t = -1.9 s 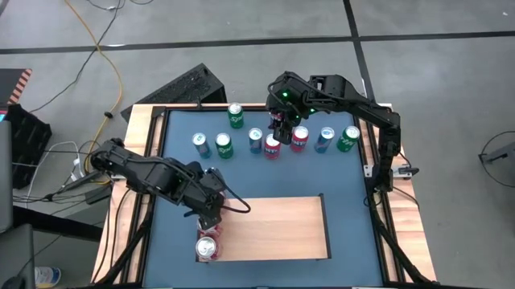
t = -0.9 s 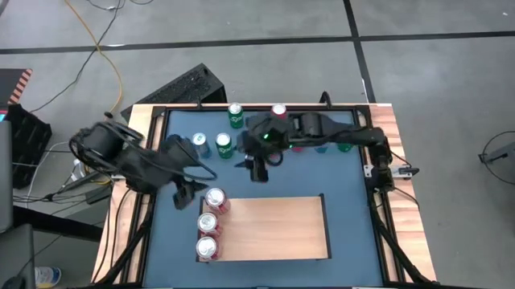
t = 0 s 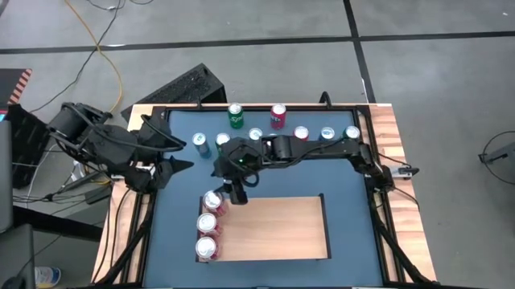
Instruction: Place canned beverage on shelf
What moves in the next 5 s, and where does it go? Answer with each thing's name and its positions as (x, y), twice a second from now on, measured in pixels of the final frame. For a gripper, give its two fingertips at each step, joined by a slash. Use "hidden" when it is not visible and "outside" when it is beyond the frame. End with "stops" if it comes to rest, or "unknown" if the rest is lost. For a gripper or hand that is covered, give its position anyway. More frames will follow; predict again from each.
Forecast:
robot's left gripper: (188, 146)/(194, 164) (188, 144)/(194, 163) (184, 139)/(190, 158) (184, 137)/(191, 156) (184, 135)/(191, 154) (184, 132)/(191, 151) (185, 124)/(194, 142) (192, 116)/(197, 135) (177, 97)/(184, 115) (185, 106)/(191, 120) (206, 101)/(211, 111)
robot's right gripper: (214, 191)/(212, 177) (212, 186)/(211, 171) (224, 182)/(226, 168) (220, 189)/(222, 175) (217, 191)/(218, 177) (231, 173)/(232, 159) (271, 137)/(276, 125) (279, 120)/(283, 108) (287, 112)/(289, 101) (296, 124)/(297, 114) (305, 121)/(306, 110)

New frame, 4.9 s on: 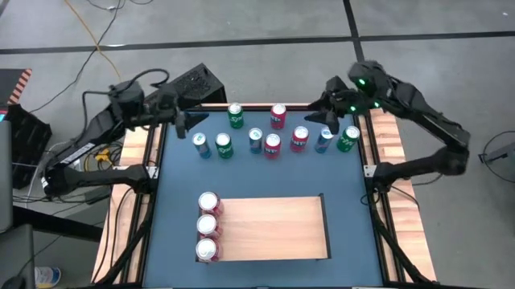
red soda can: (299, 139) (299, 139) (299, 139) (299, 139) (299, 139) (299, 139) (299, 139) (299, 139) (299, 139) (289, 130) (280, 121)
robot's left gripper: (204, 101)/(208, 113) (195, 88)/(197, 98) (193, 85)/(194, 93) (194, 87)/(195, 95) (201, 85)/(205, 94) (198, 77)/(203, 84) (199, 82)/(205, 89) stops
robot's right gripper: (304, 118)/(306, 109) (329, 113)/(330, 101) (335, 108)/(335, 94) (315, 111)/(317, 98) (308, 107)/(312, 96) (292, 120)/(297, 109) (294, 137)/(300, 120) (296, 141)/(302, 124) (298, 141)/(302, 128) (294, 133)/(297, 121) (282, 127)/(284, 111)

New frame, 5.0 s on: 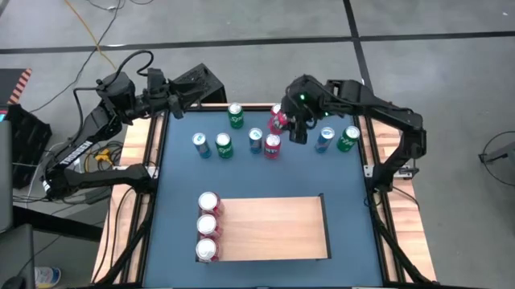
red soda can: (280, 121) (274, 173) (284, 202) (282, 208) (281, 213) (279, 217) (279, 219) hidden hidden (278, 221) (278, 221)
robot's left gripper: (196, 84)/(202, 90) (193, 94)/(198, 99) (196, 102)/(199, 107) (197, 111)/(200, 116) (197, 114)/(200, 118) (197, 114)/(200, 118) (197, 114)/(200, 118) (197, 114)/(200, 119) (197, 115)/(200, 119) (198, 116)/(199, 122) (174, 109)/(169, 117)
robot's right gripper: (282, 127)/(284, 111) (279, 179)/(277, 161) (289, 207)/(287, 189) (299, 212)/(298, 194) (283, 223)/(278, 204) (282, 225)/(275, 208) (285, 231)/(277, 213) (287, 235)/(276, 214) (287, 233)/(281, 209) (307, 196)/(308, 187) (307, 189)/(307, 189)

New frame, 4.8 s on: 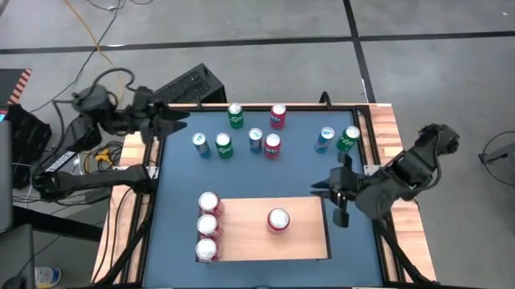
red soda can: (278, 221) (278, 221) (277, 222) (270, 226) (262, 228) (257, 229) stops
robot's left gripper: (190, 114)/(186, 122) (159, 103)/(153, 111) (159, 104)/(154, 112) (159, 104)/(154, 112) (159, 105)/(154, 112) (161, 107)/(158, 115) (160, 104)/(158, 112) (160, 104)/(158, 112) (160, 104)/(158, 111) (159, 102)/(157, 109) (156, 96)/(156, 102)
robot's right gripper: (312, 191)/(312, 188) (296, 200)/(296, 200) (281, 208)/(281, 208) (266, 215)/(266, 215) (260, 205)/(260, 205) (286, 199)/(287, 199) (284, 208)/(284, 208) (272, 205)/(272, 205) (268, 203)/(268, 203) (264, 208)/(264, 208) (264, 207)/(264, 207)

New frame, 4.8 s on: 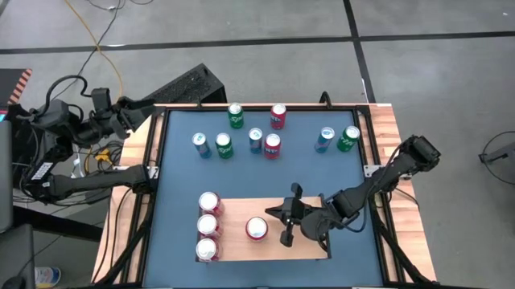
robot's left gripper: (158, 99)/(157, 105) (156, 96)/(156, 101) (156, 96)/(156, 101) (156, 97)/(157, 103) (158, 100)/(160, 106) (153, 95)/(157, 98) (150, 92)/(154, 93) (148, 92)/(154, 94) (151, 94)/(156, 96) stops
robot's right gripper: (265, 208)/(265, 208) (262, 207)/(262, 207) (260, 208)/(260, 208) (260, 208)/(260, 208) (260, 207)/(260, 207) (269, 200)/(269, 200) (279, 198)/(279, 198) (277, 195)/(277, 195) (279, 199)/(279, 199) (280, 203)/(280, 203) (283, 189)/(283, 189)

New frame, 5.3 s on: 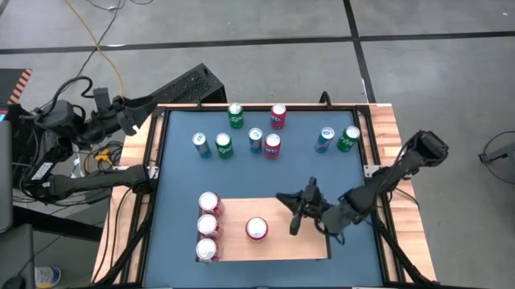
red soda can: (257, 229) (257, 229) (257, 229) (257, 229) (257, 229) (257, 229) (257, 229) (254, 230) (250, 232) (247, 234) (243, 239)
robot's right gripper: (277, 194)/(277, 194) (277, 191)/(277, 191) (274, 199)/(274, 199) (264, 203)/(264, 203) (261, 208)/(261, 208) (259, 208)/(259, 208) (258, 207)/(258, 207) (258, 209)/(258, 209) (253, 213)/(253, 213) (245, 218)/(245, 218) (237, 224)/(237, 224)

